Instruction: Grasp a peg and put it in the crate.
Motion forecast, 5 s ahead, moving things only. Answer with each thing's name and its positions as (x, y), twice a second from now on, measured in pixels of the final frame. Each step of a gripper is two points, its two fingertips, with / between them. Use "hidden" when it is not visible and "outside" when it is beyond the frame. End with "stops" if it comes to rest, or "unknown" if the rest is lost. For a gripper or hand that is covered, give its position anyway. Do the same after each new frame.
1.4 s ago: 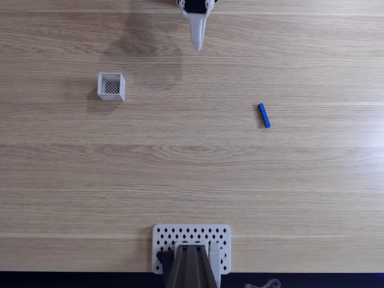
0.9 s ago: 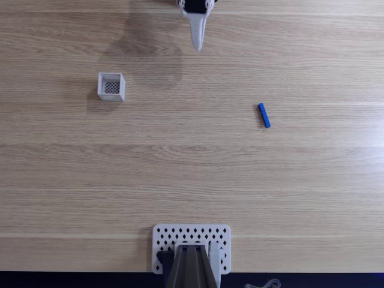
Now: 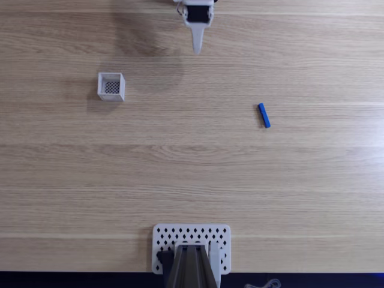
blue clothes peg: (264, 115) (264, 115) (264, 115) (263, 116) (263, 116) (259, 115) (230, 106) (152, 83) (116, 83) (110, 86) (110, 85)
gripper: (199, 55)/(199, 55) (219, 69)/(219, 69) (247, 88)/(248, 88) (258, 114)/(270, 110) (255, 113)/(264, 110) (253, 109)/(255, 109) (235, 101)/(236, 101) (161, 80)/(163, 80) (128, 81)/(129, 82) (121, 84)/(122, 85) (111, 78)/(112, 79)

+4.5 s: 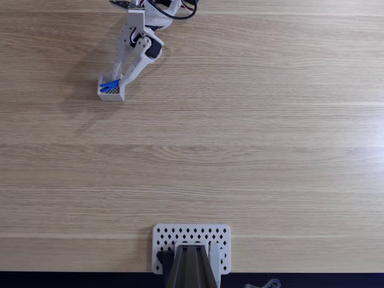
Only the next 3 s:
gripper: (121, 84)/(122, 85) (111, 78)/(112, 79) (110, 79)/(124, 87) (138, 88)/(138, 88) (186, 80)/(186, 80) (204, 53)/(204, 53) (200, 52)/(200, 52)

